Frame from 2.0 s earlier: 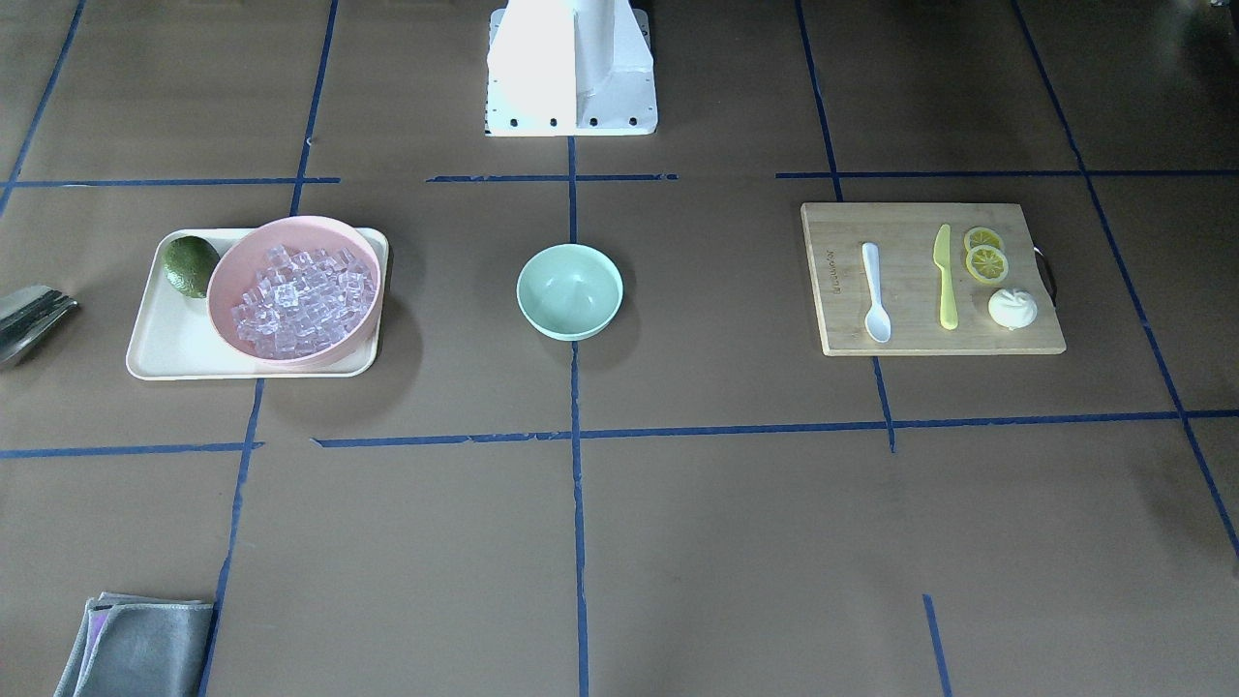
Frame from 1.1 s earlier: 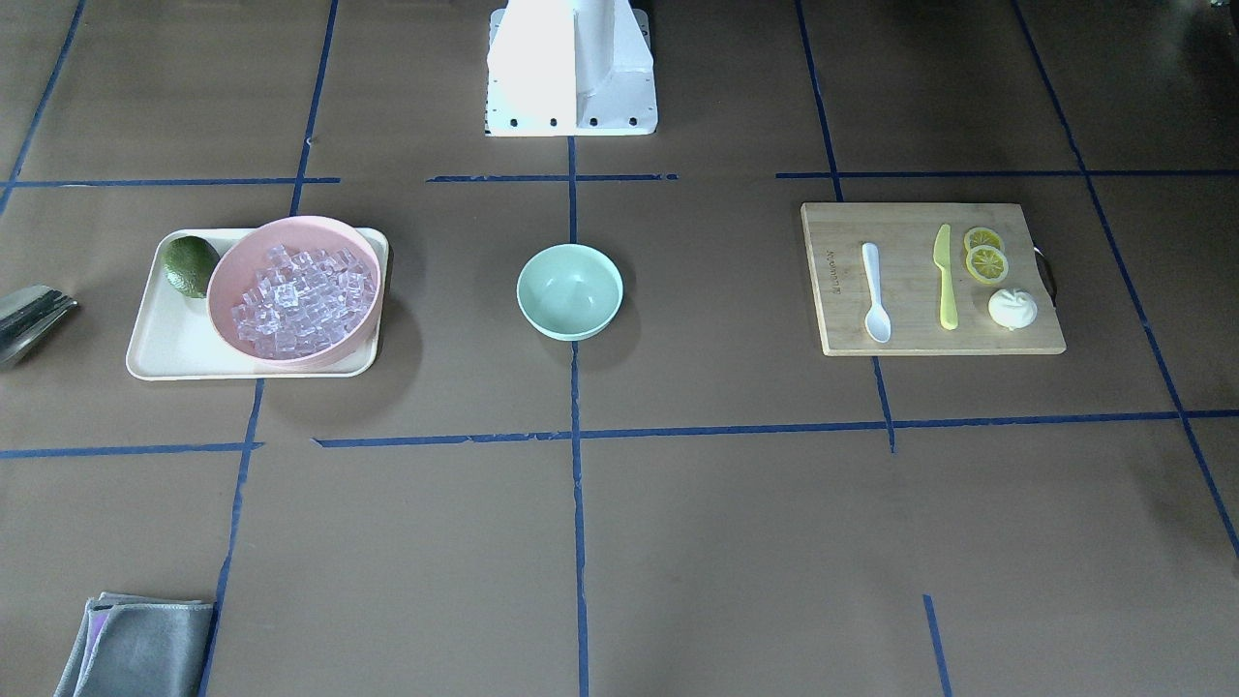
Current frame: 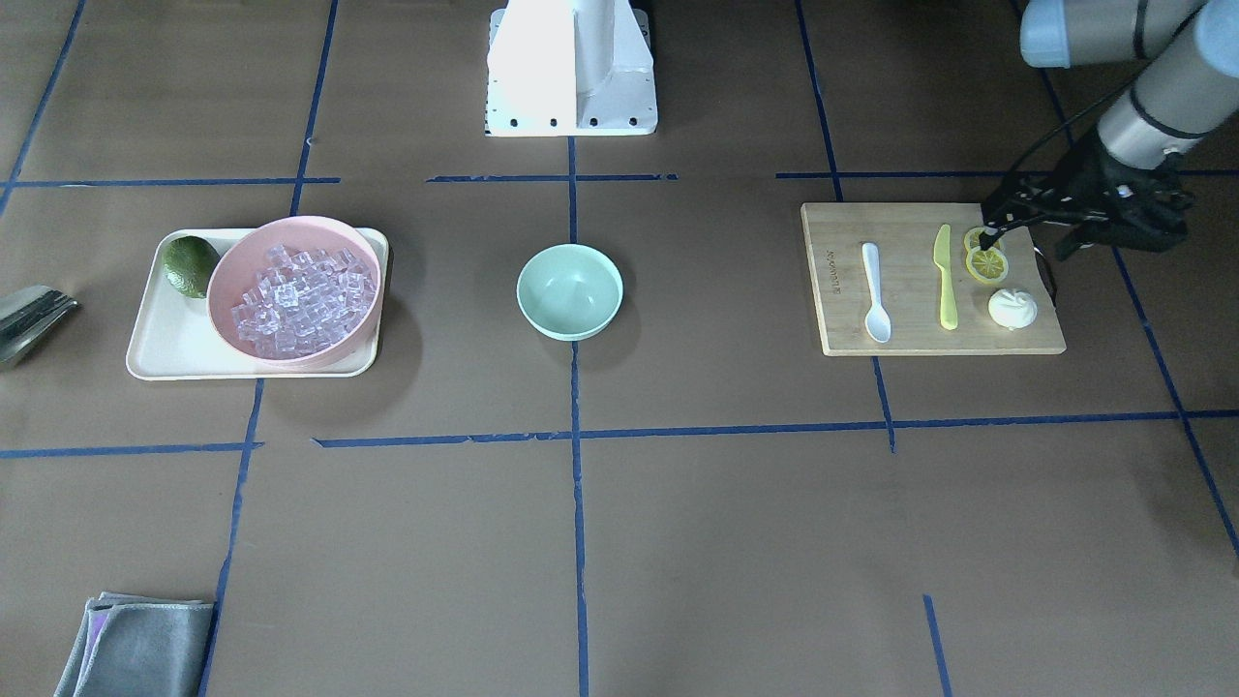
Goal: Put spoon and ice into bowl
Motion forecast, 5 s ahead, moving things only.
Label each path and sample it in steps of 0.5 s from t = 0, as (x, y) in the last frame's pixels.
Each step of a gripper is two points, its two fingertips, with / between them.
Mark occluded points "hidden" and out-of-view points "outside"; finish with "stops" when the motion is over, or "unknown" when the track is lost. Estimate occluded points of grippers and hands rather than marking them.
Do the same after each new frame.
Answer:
white plastic spoon: (875, 296) (875, 296) (875, 296) (875, 296) (875, 296) (875, 296) (873, 294) (872, 293) (789, 269) (688, 261) (604, 273)
robot's left gripper: (1053, 259)/(983, 248) (939, 274)/(872, 266) (914, 310)/(851, 300) (908, 314)/(851, 305) (901, 309)/(844, 299) (894, 307)/(846, 298) (874, 305)/(861, 303) (862, 298)/(852, 296) (739, 267)/(730, 263) (627, 255)/(618, 251) (571, 273)/(560, 269)

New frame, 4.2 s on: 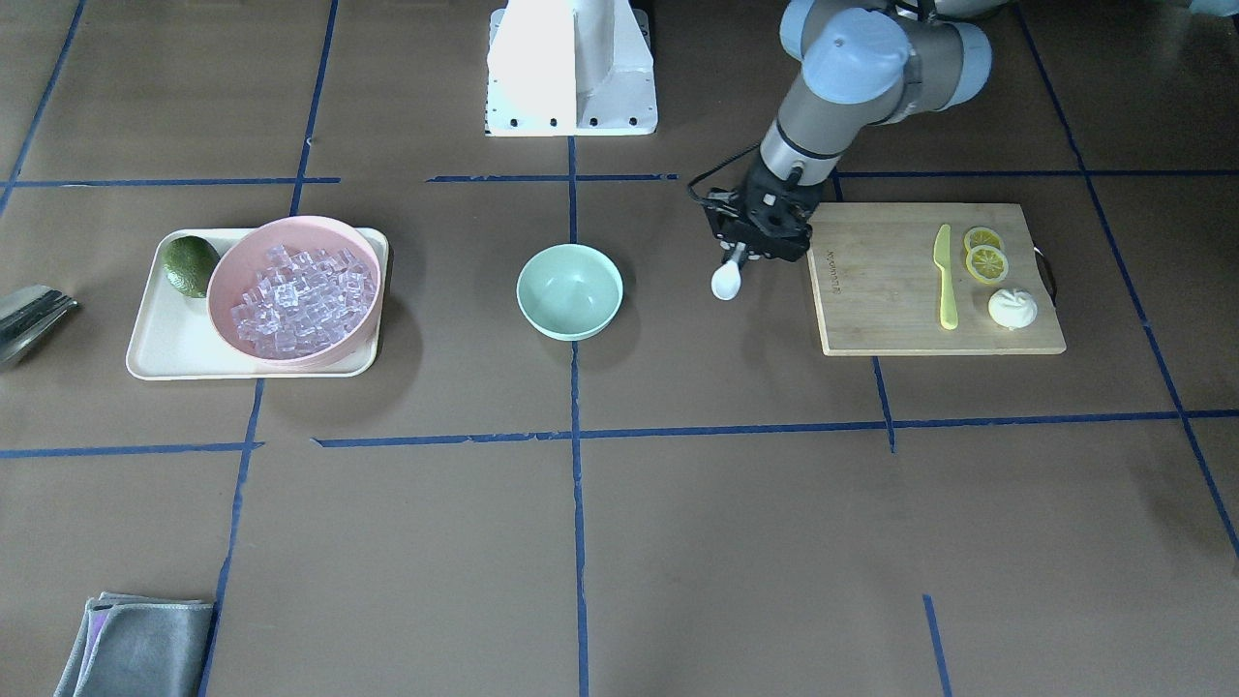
white plastic spoon: (734, 254) (650, 266) (569, 279) stops
robot's left gripper: (681, 255)/(672, 251) (588, 267)/(578, 263) (581, 277)/(551, 266) (629, 285)/(565, 261) (782, 290)/(713, 263) (1030, 281)/(949, 264) outside/(1176, 216) outside stops
robot's right gripper: outside outside outside outside outside outside outside outside (154, 254)/(66, 279) (290, 266)/(208, 281) (314, 279)/(244, 289)

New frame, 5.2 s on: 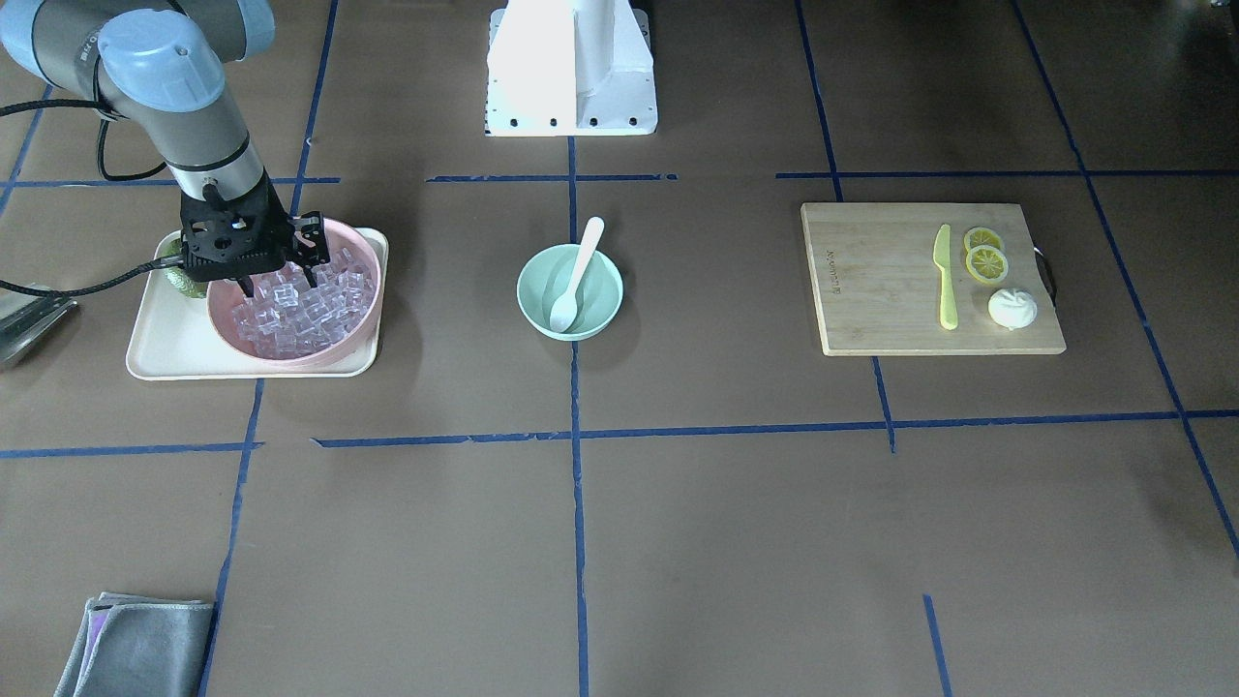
clear ice cube: (287, 296) (287, 296) (320, 287) (359, 277) (412, 277) (473, 284) (534, 291) (565, 302) (569, 317) stops
robot's right gripper: (314, 282)/(252, 292) (310, 286)/(262, 293) (298, 290)/(277, 293) (349, 281)/(328, 283) (466, 266)/(447, 263) (550, 289)/(533, 283) (570, 296)/(553, 290) (580, 297)/(549, 286) (590, 305)/(527, 285) (504, 334)/(427, 318) (266, 388)/(169, 389)

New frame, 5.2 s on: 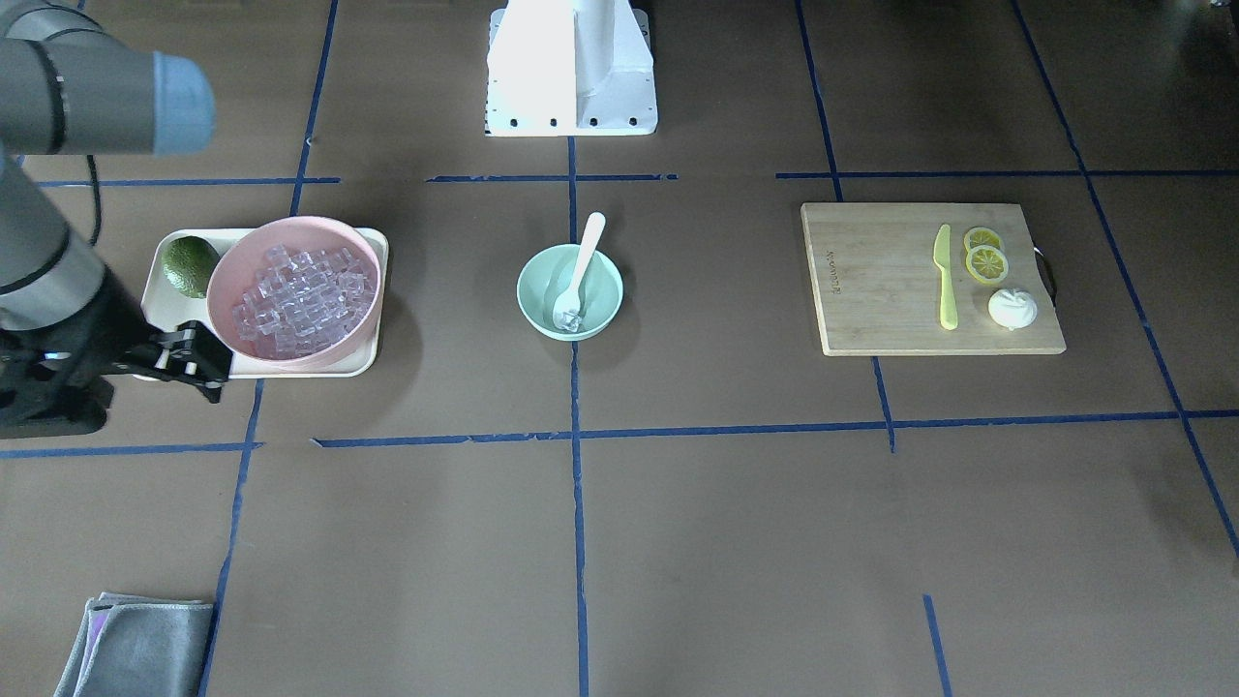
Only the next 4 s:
robot's right gripper: (151, 394)/(47, 403) outside outside outside stops

